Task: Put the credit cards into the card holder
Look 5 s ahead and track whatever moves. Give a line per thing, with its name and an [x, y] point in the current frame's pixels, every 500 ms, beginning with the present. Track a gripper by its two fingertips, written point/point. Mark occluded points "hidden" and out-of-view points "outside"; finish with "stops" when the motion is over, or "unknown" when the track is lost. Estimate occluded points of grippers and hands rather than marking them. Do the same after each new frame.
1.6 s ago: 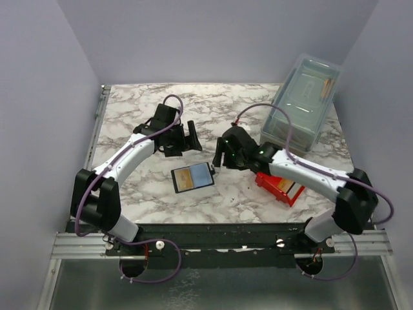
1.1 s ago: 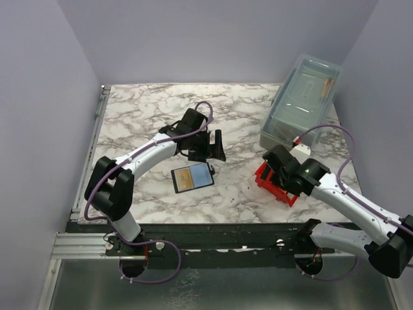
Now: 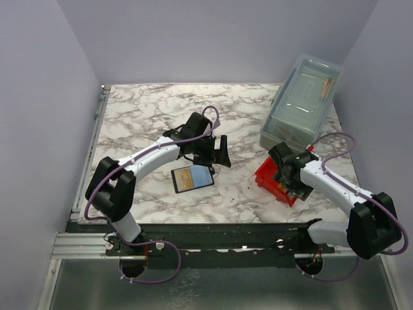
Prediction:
red plastic bin: [278, 182] [276, 179] [273, 175] [272, 174] [273, 173] [273, 173] [274, 173] [275, 173] stops
robot's left gripper: [212, 166]/[230, 166] [214, 167]/[232, 167] [214, 167]/[232, 167] [214, 167]/[232, 168] [214, 167]/[232, 168] [214, 167]/[232, 168] [215, 168]/[232, 168] [215, 168]/[232, 169] [215, 168]/[232, 169] [215, 169]/[233, 169] [234, 171]/[252, 169]
robot's right gripper: [283, 182]/[301, 196] [282, 185]/[299, 197] [284, 184]/[293, 191] [279, 177]/[293, 187] [283, 181]/[294, 189] [284, 183]/[294, 189] [286, 183]/[293, 187] [287, 182]/[292, 185] stops

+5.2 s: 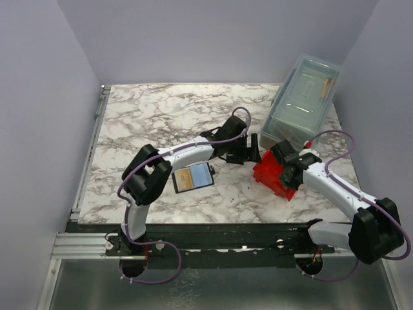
red plastic bin: [277, 175] [276, 173] [273, 171] [270, 169] [269, 167] [270, 168] [270, 168] stops
gold credit card: hidden hidden hidden [281, 174] [282, 174] [283, 174] [283, 174] [284, 174] [285, 173] hidden [277, 152]
robot's left gripper: [243, 163]/[260, 162] [245, 160]/[261, 161] [242, 157]/[257, 159] [240, 157]/[255, 159] [238, 158]/[253, 160] [238, 158]/[253, 160] [239, 159]/[254, 161] [240, 159]/[254, 161] [240, 160]/[255, 162] [236, 158]/[255, 160] [229, 149]/[248, 150]
robot's right gripper: [287, 183]/[290, 185] [285, 181]/[288, 183] [279, 179]/[285, 184] [283, 175]/[296, 185] [282, 174]/[298, 182] [285, 173]/[299, 181] [287, 173]/[292, 176] [288, 173]/[289, 174] [288, 172]/[288, 172] [292, 165]/[292, 165] [284, 149]/[284, 149]

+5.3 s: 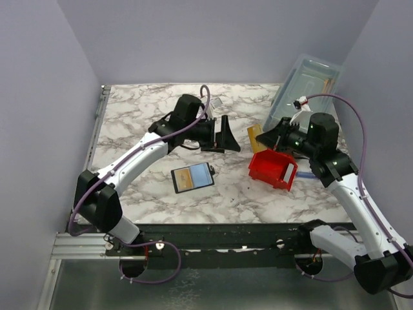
gold credit card: [256, 138] [245, 132] [239, 127] [222, 130] [186, 144] [181, 171] [185, 177] [189, 178] stops
robot's left gripper: [225, 150]/[240, 148] [230, 133]/[235, 129] [232, 129]/[234, 126] [229, 128]/[229, 128] [177, 156]/[177, 155] [178, 173]/[178, 172] [185, 178]/[185, 178] [189, 177]/[189, 177] stops
robot's right gripper: [258, 136]/[258, 136] [248, 129]/[248, 129] [240, 126]/[240, 126] [232, 127]/[233, 127] [208, 149]/[219, 151] [214, 164]/[218, 164] [223, 163]/[223, 163] stops

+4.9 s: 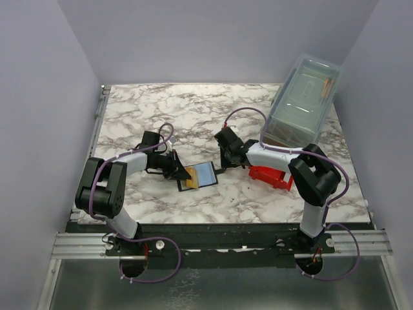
robot's left gripper: [191, 177]/[191, 177] [192, 176]/[192, 176] [193, 175]/[193, 175] [194, 175]/[194, 175] [195, 175]/[195, 175] [192, 176]/[196, 173] [196, 177]/[201, 174] [193, 179]/[202, 174] [192, 180]/[203, 175] [195, 181]/[206, 177] [193, 183]/[203, 179]
robot's right gripper: [224, 164]/[224, 164] [224, 165]/[224, 165] [224, 165]/[224, 165] [223, 165]/[223, 165] [220, 166]/[227, 165] [204, 159]/[212, 158] [210, 170]/[213, 170] [209, 171]/[212, 171] stops

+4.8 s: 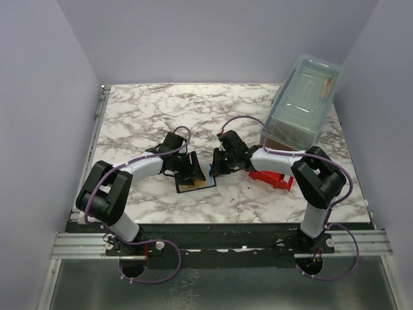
gold credit card: [198, 177] [199, 177] [201, 177] [203, 177] [204, 177] [204, 177] [205, 176] [201, 178] [197, 180] [193, 182] [191, 181]
robot's left gripper: [193, 183]/[204, 179] [195, 183]/[206, 179] [190, 182]/[200, 177] [197, 180]/[207, 175] [197, 178]/[201, 176] [198, 181]/[200, 180] [198, 181]/[199, 180] [197, 181]/[199, 180] [189, 181]/[195, 178] [181, 179]/[187, 176] [177, 171]/[185, 167]
robot's right gripper: [210, 174]/[212, 174] [209, 175]/[211, 175] [209, 175]/[212, 176] [208, 175]/[212, 175] [208, 175]/[213, 175] [208, 176]/[213, 177] [206, 176]/[211, 177] [202, 177]/[206, 177] [196, 178]/[200, 178] [189, 179]/[195, 179] [188, 183]/[196, 184]

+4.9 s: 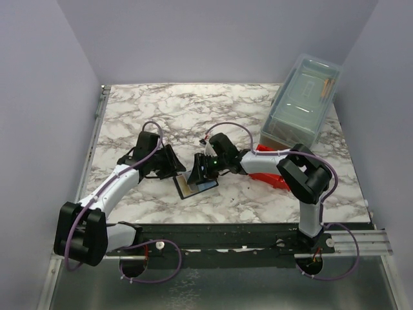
robot's left gripper: [177, 173]/[185, 169] [183, 174]/[191, 170] [182, 173]/[190, 168] [183, 176]/[193, 170] [211, 162]/[224, 159] [223, 167]/[237, 165] stops
robot's right gripper: [188, 183]/[195, 184] [191, 181]/[201, 181] [192, 181]/[204, 181] [208, 180]/[222, 179] [255, 164]/[276, 171] [282, 172]/[302, 182] [282, 175]/[300, 183] [287, 175]/[298, 181] [290, 177]/[296, 180] stops

